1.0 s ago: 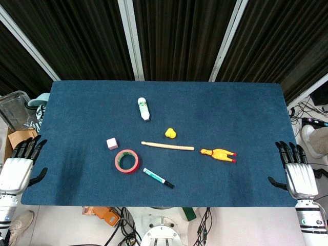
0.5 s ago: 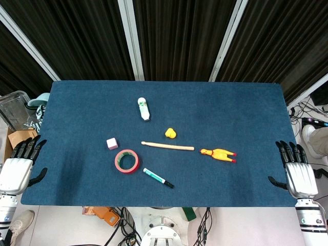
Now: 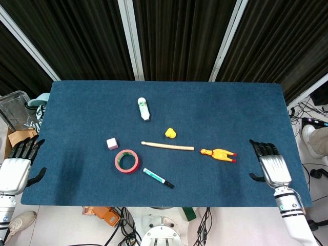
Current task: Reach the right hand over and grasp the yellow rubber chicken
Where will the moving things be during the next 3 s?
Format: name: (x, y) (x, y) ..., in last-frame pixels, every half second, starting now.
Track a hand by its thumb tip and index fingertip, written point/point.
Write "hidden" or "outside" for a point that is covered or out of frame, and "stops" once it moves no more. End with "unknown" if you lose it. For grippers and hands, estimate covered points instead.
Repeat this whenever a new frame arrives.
yellow rubber chicken: (219, 155) (219, 155) (219, 155) (219, 155) (219, 155) (219, 153) (219, 147)
right robot hand: (250, 174)/(250, 140) (230, 169)/(225, 142) (223, 165)/(220, 144) (216, 161)/(215, 145) (214, 159)/(212, 146) (213, 156)/(212, 145) (214, 151)/(214, 139)

